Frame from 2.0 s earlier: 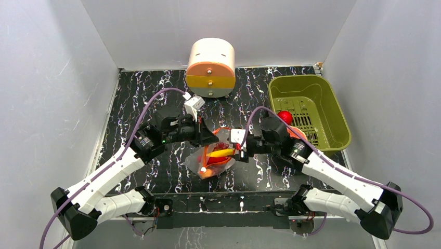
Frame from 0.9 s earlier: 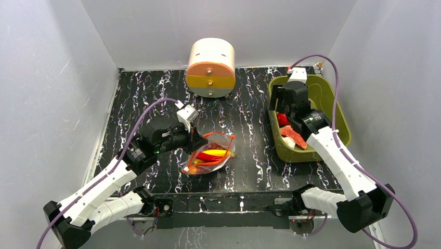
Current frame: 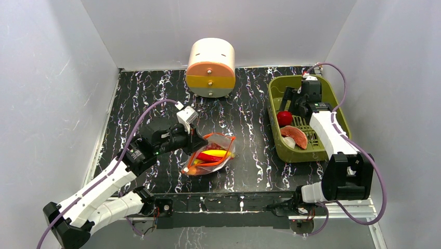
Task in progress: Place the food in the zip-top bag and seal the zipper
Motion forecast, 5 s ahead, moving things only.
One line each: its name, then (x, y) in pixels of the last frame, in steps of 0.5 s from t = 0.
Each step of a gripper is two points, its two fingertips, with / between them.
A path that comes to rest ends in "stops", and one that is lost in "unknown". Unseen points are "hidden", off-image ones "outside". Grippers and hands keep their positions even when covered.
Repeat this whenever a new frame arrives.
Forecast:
clear zip-top bag with orange zipper: (210, 154) (210, 155) (210, 156) (209, 156) (209, 156) (208, 153) (207, 147) (207, 143) stops
red toy apple: (285, 118) (285, 118) (285, 118) (285, 118) (290, 113) (286, 109) (267, 108) (248, 112) (228, 127) (216, 139) (215, 138)
yellow toy banana: (214, 153) (214, 154) (214, 154) (213, 154) (213, 154) (212, 152) (211, 146) stops
red toy chili pepper: (208, 158) (209, 159) (209, 159) (208, 159) (208, 159) (208, 157) (208, 151) stops
robot's left gripper: (208, 142)/(208, 142) (209, 142)/(209, 142) (208, 143)/(208, 143) (206, 142)/(206, 142) (205, 142)/(205, 142) (207, 139)/(207, 139) (205, 132)/(205, 132) stops
robot's right gripper: (281, 108)/(298, 111) (280, 113)/(296, 117) (276, 117)/(291, 121) (277, 118)/(289, 121) (283, 114)/(296, 117) (288, 101)/(302, 104) (258, 104)/(273, 103) (237, 116)/(250, 114) (212, 135)/(224, 133) (209, 142)/(222, 141) (209, 139)/(223, 137)

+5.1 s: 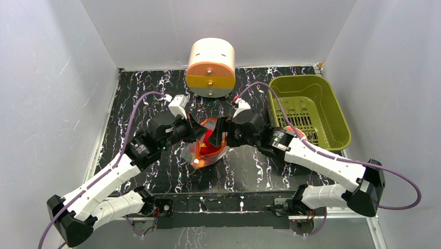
clear zip-top bag with orange zipper: (205, 144) (206, 146) (208, 150) (209, 152) (209, 142) stops
toy watermelon slice: (294, 136) (294, 136) hidden (294, 136) (294, 136) (294, 138) (294, 137) (294, 137) (301, 130) (306, 116) (287, 101)
robot's left gripper: (207, 129)/(207, 129) (206, 132)/(206, 132) (206, 140)/(206, 140) (206, 142)/(206, 142) (209, 129)/(209, 129) (209, 131)/(209, 131) (209, 127)/(209, 127) stops
robot's right gripper: (208, 140)/(223, 138) (220, 131)/(231, 129) (251, 109)/(261, 106) (279, 101)/(288, 101) (288, 115)/(295, 116) (288, 132)/(301, 131) (288, 131)/(301, 128) (287, 136)/(297, 132) (289, 133)/(297, 131) (299, 118)/(309, 116) (301, 101)/(311, 99)

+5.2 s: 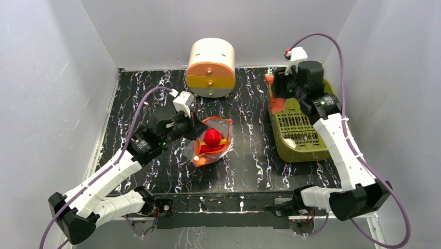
clear zip-top bag with orange zipper: (209, 142) (211, 145) (211, 146) (213, 146) (213, 146) (212, 145) (212, 145) (212, 147) (213, 148) (216, 150) (224, 147)
red toy apple: (212, 137) (214, 141) (215, 142) (218, 141) (217, 140) (215, 141) (215, 142) (215, 144) (214, 145) (215, 146) (220, 145)
toy watermelon slice: (276, 94) (251, 109) (239, 119) (229, 127) (221, 134) (217, 140) (218, 142) (219, 144) (221, 147) (224, 148) (231, 145)
yellow toy banana: (214, 142) (216, 145) (216, 147) (218, 146) (218, 146) hidden hidden hidden hidden (209, 154) (215, 155)
red toy chili pepper: (211, 148) (212, 151) (214, 153) (216, 151) (215, 151) (212, 151) (213, 151) (213, 152) (213, 153) (215, 156) (221, 158)
robot's left gripper: (207, 126)/(207, 126) (208, 130)/(208, 130) (210, 131)/(210, 131) (213, 131)/(213, 131) (212, 129)/(212, 129) (209, 127)/(209, 127) (210, 129)/(210, 129) (212, 132)/(212, 132) (215, 133)/(215, 133) (213, 132)/(216, 133) (203, 138)/(208, 147)
robot's right gripper: (273, 86)/(283, 83) (246, 103)/(255, 99) (235, 115)/(242, 108) (224, 123)/(230, 116) (213, 136)/(219, 128) (216, 142)/(222, 134) (219, 142)/(227, 133) (222, 135)/(233, 124) (227, 133)/(235, 126) (236, 127)/(236, 127) (243, 119)/(243, 119)

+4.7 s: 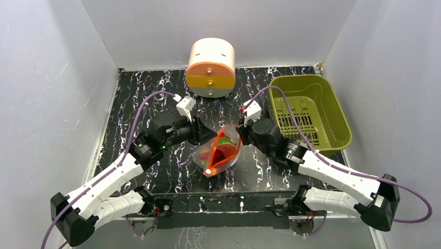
clear zip-top bag with orange zipper: (218, 151) (228, 146) (232, 142) (233, 140) (233, 139) (233, 138) (232, 138) (230, 141) stops
red toy apple: (216, 147) (222, 144) (224, 141) (224, 140) (224, 137) (226, 136) (226, 138) (224, 141) (223, 141) hidden hidden
toy watermelon slice: (226, 148) (233, 143) (235, 139) (234, 137) (235, 136) (237, 135) (235, 137) (232, 140) (231, 141) hidden hidden
yellow toy banana: (209, 154) (218, 155) (221, 153) (220, 151) (220, 150) (220, 147) hidden hidden hidden hidden hidden
red toy chili pepper: (216, 158) (224, 158) (228, 155) (228, 152) (228, 151) (231, 148) (228, 147) (227, 149) (227, 150) hidden hidden
robot's left gripper: (213, 132)/(216, 133) (203, 139)/(208, 148) (219, 148)/(224, 157) (236, 158)/(241, 171) (237, 153)/(246, 167) (238, 158)/(239, 160) (228, 156)/(229, 156) (221, 156)/(221, 156) (220, 159)/(220, 159) stops
robot's right gripper: (236, 127)/(236, 127) (243, 119)/(243, 119) (239, 114)/(239, 114) (239, 113)/(239, 113) (239, 113)/(239, 113) (242, 113)/(242, 113) (243, 116)/(249, 116) (241, 139)/(248, 123) (232, 155)/(231, 135) (224, 160)/(220, 139) (220, 162)/(216, 144)

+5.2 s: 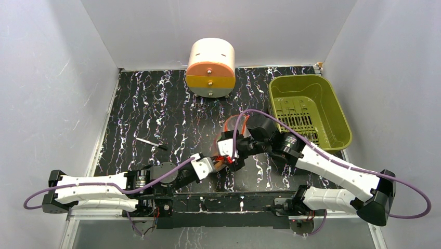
clear zip-top bag with orange zipper: (229, 143) (228, 143) (225, 145) (224, 146) (224, 146) (225, 146) (224, 147) (223, 149) stops
robot's left gripper: (218, 158)/(218, 159) (218, 158)/(218, 158) (216, 157)/(216, 157) (216, 157)/(216, 157) (216, 158)/(216, 158) (211, 153)/(214, 159) (203, 146)/(211, 157) (206, 149)/(211, 156) (213, 155)/(213, 155) (216, 158)/(216, 158) (215, 158)/(215, 158)
robot's right gripper: (220, 161)/(216, 144) (221, 161)/(218, 143) (216, 154)/(214, 136) (218, 163)/(213, 143) (216, 157)/(214, 149) (215, 149)/(215, 149) (217, 146)/(217, 146) (216, 147)/(216, 147) (217, 149)/(217, 149) (215, 160)/(213, 151) (214, 157)/(214, 156)

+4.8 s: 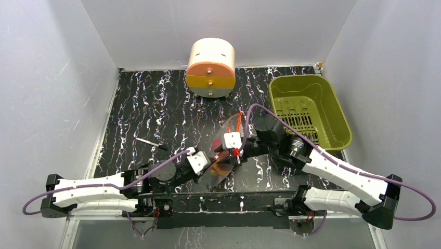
clear zip-top bag with orange zipper: (223, 150) (223, 151) (222, 153) (223, 153) (221, 156) (219, 158) (220, 159) (221, 160) (218, 160) (215, 160) (216, 156)
robot's left gripper: (216, 159)/(216, 159) (213, 158)/(213, 158) (211, 158)/(211, 158) (216, 157)/(216, 158) (212, 158)/(212, 158) (207, 154)/(207, 154) (210, 144)/(218, 156) (214, 152)/(214, 152) (206, 149)/(206, 149) (199, 147)/(199, 147) (196, 145)/(196, 145)
robot's right gripper: (214, 161)/(213, 153) (214, 156)/(214, 155) (214, 154)/(214, 153) (213, 152)/(213, 151) (215, 151)/(215, 151) (225, 144)/(225, 143) (225, 146)/(225, 146) (224, 149)/(224, 148) (229, 143)/(229, 143) (239, 138)/(239, 137) (256, 134)/(256, 133)

